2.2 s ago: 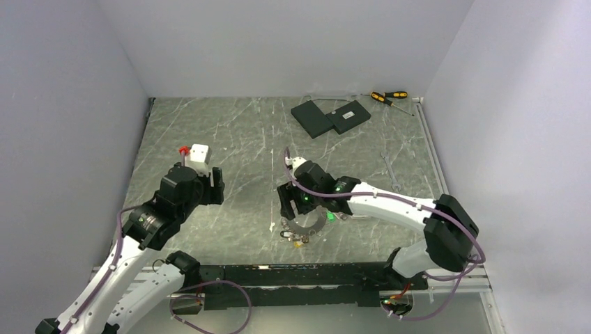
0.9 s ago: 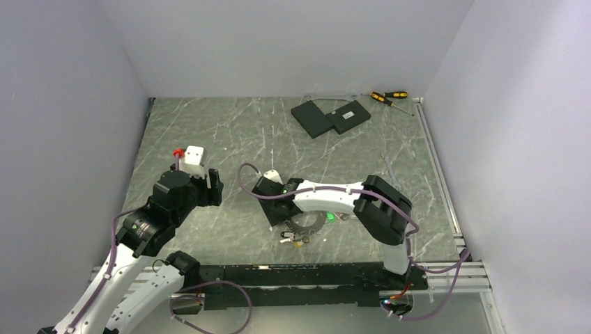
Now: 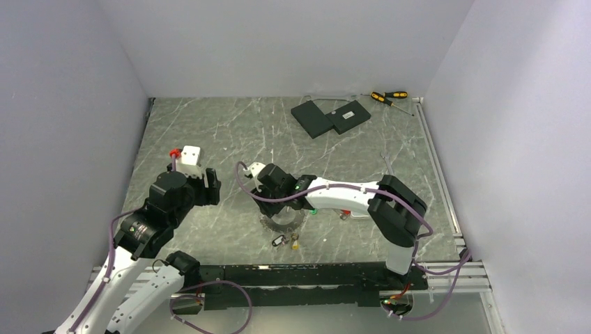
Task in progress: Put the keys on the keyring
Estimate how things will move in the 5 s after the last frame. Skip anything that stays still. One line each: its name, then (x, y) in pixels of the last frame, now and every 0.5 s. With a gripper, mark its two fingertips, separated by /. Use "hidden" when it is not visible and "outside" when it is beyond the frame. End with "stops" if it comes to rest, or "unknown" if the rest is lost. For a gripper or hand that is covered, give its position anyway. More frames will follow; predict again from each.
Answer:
robot's left gripper: (197, 179)/(220, 182) (197, 178)/(219, 181) (197, 178)/(219, 181) (197, 177)/(220, 180) (197, 177)/(219, 180) (196, 177)/(219, 180) (196, 177)/(218, 180) (208, 181)/(227, 184) (243, 210)/(252, 210) (262, 223)/(269, 224) (258, 225)/(264, 225)
robot's right gripper: (262, 212)/(267, 206) (267, 221)/(269, 219) (259, 236)/(264, 228) (269, 241)/(270, 239) (263, 227)/(266, 222) (258, 229)/(261, 223) (256, 228)/(258, 224) (266, 224)/(275, 214) (283, 223)/(295, 215) (295, 220)/(308, 212) (298, 221)/(311, 212)

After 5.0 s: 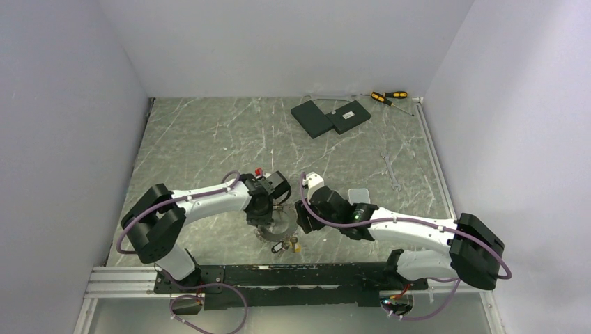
large metal keyring with tagged keys: (278, 224) (278, 224) (278, 225) (279, 224) (277, 218) (269, 207) (279, 213) (277, 223) (272, 223) stops
robot's left gripper: (258, 225)/(264, 225) (256, 226)/(261, 226) (257, 230)/(262, 230) (259, 230)/(259, 230) (257, 211)/(257, 211) (266, 195)/(266, 195) (281, 198)/(281, 198) (278, 207)/(278, 207) (276, 213)/(276, 213) stops
robot's right gripper: (298, 221)/(311, 212) (298, 221)/(311, 213) (299, 222)/(311, 214) (299, 222)/(311, 214) (291, 211)/(304, 203) (280, 190)/(295, 180) (280, 182)/(297, 182) (282, 183)/(296, 183) (286, 208)/(296, 192) (284, 220)/(289, 197) (276, 220)/(278, 204)

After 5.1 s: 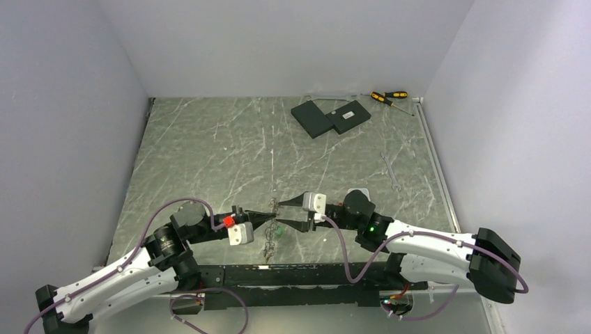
large metal keyring with tagged keys: (272, 227) (275, 225) (272, 224) (277, 213) (276, 219) (277, 219) (278, 219) (279, 219) (276, 217) stops
robot's left gripper: (276, 215)/(276, 215) (276, 215)/(276, 215) (275, 217)/(275, 217) (271, 209)/(272, 236) (273, 203)/(274, 212) (275, 201)/(276, 208) (275, 203)/(276, 213) (279, 206)/(279, 209) (277, 206)/(277, 206) (272, 202)/(272, 202) (272, 201)/(272, 201)
robot's right gripper: (276, 219)/(278, 204) (274, 211)/(275, 207) (273, 209)/(273, 209) (277, 204)/(277, 204) (279, 207)/(279, 206) (280, 208)/(280, 208) (279, 207)/(279, 207) (279, 208)/(279, 207) (277, 212)/(279, 192) (283, 207)/(284, 195) (277, 211)/(278, 199)

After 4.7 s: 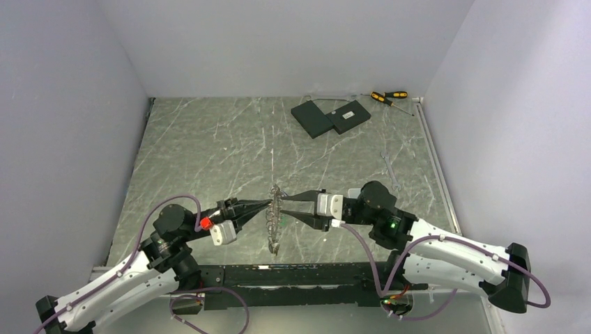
robot's left gripper: (272, 201)/(272, 201) (272, 202)/(272, 202) (272, 202)/(272, 202) (270, 196)/(273, 209) (266, 194)/(267, 205) (273, 193)/(274, 200) (272, 188)/(275, 200) (270, 193)/(272, 201) stops
robot's right gripper: (280, 210)/(281, 199) (274, 208)/(274, 197) (273, 203)/(273, 200) (274, 203)/(274, 203) (277, 197)/(277, 196) (278, 195)/(278, 195) (279, 196)/(279, 196) (277, 193)/(277, 193) (276, 194)/(276, 194) (277, 197)/(278, 191) (288, 185)/(291, 174)

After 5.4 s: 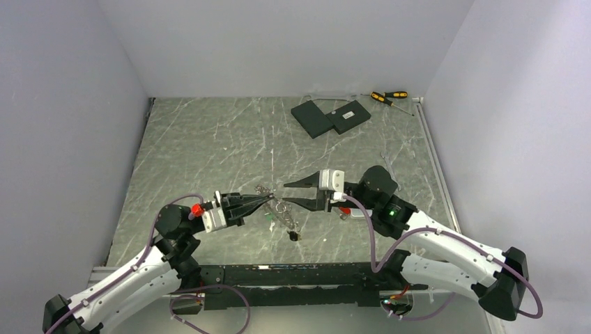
robot's right gripper: (283, 197)/(284, 185) (278, 199)/(278, 191) (276, 204)/(276, 197) (274, 201)/(274, 196) (273, 197)/(273, 197) (274, 200)/(274, 200) (273, 199)/(273, 199) (273, 198)/(273, 198) (272, 197)/(272, 197) (273, 200)/(275, 187) (269, 206)/(270, 196)

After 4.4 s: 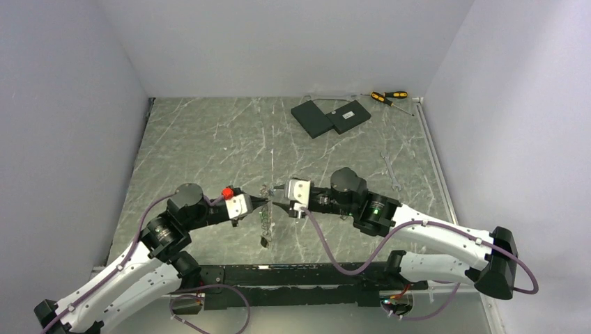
large metal keyring with tagged keys: (266, 211) (269, 210) (270, 212) (268, 216) (274, 205) (281, 189) (308, 166) (344, 145) (358, 140) (360, 136) (363, 134)
robot's left gripper: (267, 200)/(267, 200) (267, 200)/(267, 200) (268, 201)/(268, 201) (267, 201)/(267, 201) (261, 185)/(270, 215) (264, 189)/(271, 217) (283, 197)/(286, 212) (317, 198)/(324, 213) (303, 176)/(324, 192) (308, 183)/(327, 200) (325, 209)/(336, 225)
robot's right gripper: (272, 202)/(274, 188) (270, 205)/(270, 195) (268, 204)/(268, 200) (267, 203)/(267, 203) (273, 203)/(273, 203) (284, 179)/(285, 179) (319, 145)/(319, 144) (364, 119)/(364, 119) (376, 120)/(376, 120) (370, 121)/(370, 121) (383, 120)/(383, 120)

